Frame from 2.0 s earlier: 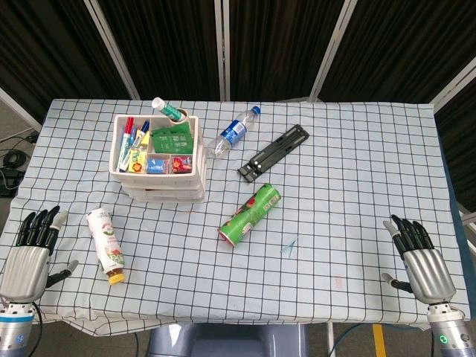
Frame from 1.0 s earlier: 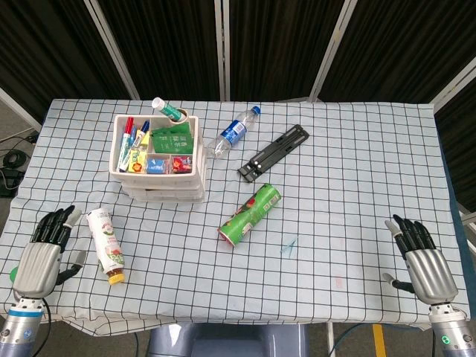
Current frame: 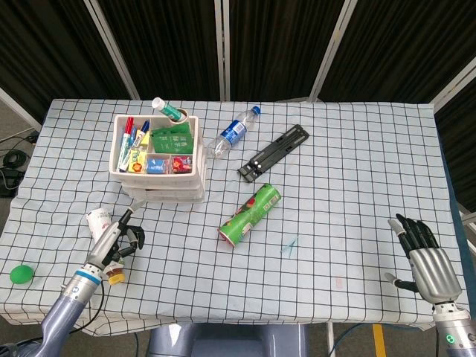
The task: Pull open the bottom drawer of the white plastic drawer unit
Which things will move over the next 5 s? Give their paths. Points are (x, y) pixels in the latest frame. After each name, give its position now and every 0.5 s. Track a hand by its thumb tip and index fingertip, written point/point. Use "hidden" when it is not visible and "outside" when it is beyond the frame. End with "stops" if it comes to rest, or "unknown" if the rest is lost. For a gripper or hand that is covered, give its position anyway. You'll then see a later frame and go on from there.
clear plastic drawer: (167, 181) (167, 181) (167, 181) (167, 181) (167, 181) (167, 181) (167, 181) (169, 184) (169, 189) stops
left robot hand: (132, 234)/(144, 202) (148, 224)/(152, 202) (158, 222)/(159, 202) (159, 220)/(163, 199) (161, 218)/(168, 196) (163, 216)/(172, 194) (165, 216)/(175, 196) (166, 219)/(178, 200) (164, 226)/(176, 207) (155, 229)/(163, 212) (142, 233)/(149, 212)

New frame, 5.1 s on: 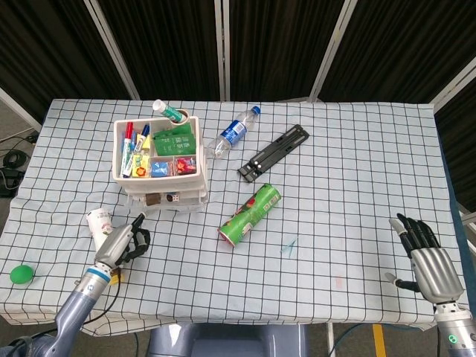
clear plastic drawer: (168, 190) (168, 190) (168, 190) (168, 190) (167, 202) (167, 206) (167, 208) (167, 215) stops
white pom-pom keychain: hidden hidden hidden hidden hidden (170, 193) (170, 196) (170, 203) stops
left robot hand: (140, 234)/(146, 211) (130, 228)/(137, 205) (133, 226)/(143, 202) (133, 224)/(145, 200) (135, 222)/(150, 216) (134, 226)/(150, 221) (135, 231)/(152, 226) (136, 241)/(152, 237) (130, 239)/(149, 228) (123, 242)/(138, 217) (124, 244)/(136, 203)

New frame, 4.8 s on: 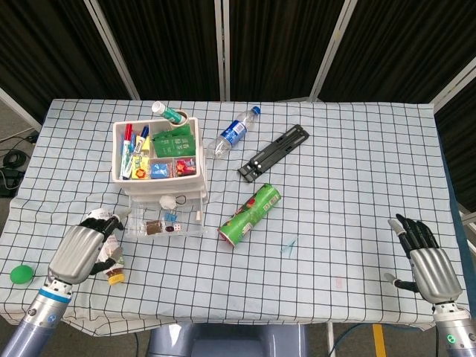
left robot hand: (120, 249)/(129, 210) (129, 236)/(147, 191) (148, 224)/(166, 193) (163, 219)/(178, 199) (170, 217)/(181, 203) (171, 215)/(180, 204) (171, 213)/(180, 204) stops
right robot hand: (385, 274)/(389, 219) (388, 273)/(392, 218) (390, 270)/(395, 215) (391, 269)/(396, 215) (392, 269)/(397, 214) (393, 267)/(400, 213) (395, 265)/(403, 211) stops

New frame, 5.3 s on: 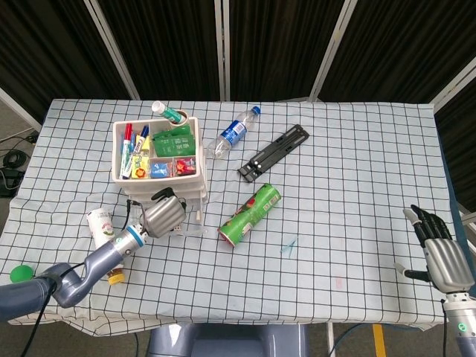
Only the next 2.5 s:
white pom-pom keychain: (173, 202) (170, 202) (137, 202) (88, 210) (109, 209) (120, 215)
left robot hand: (170, 210)/(178, 203) (168, 210)/(177, 203) (136, 212)/(144, 204) (80, 219)/(87, 206) (87, 216)/(88, 192) (85, 224)/(77, 185)
right robot hand: (396, 264)/(404, 210) (395, 266)/(402, 210) (393, 267)/(400, 213) (388, 271)/(392, 216) stops

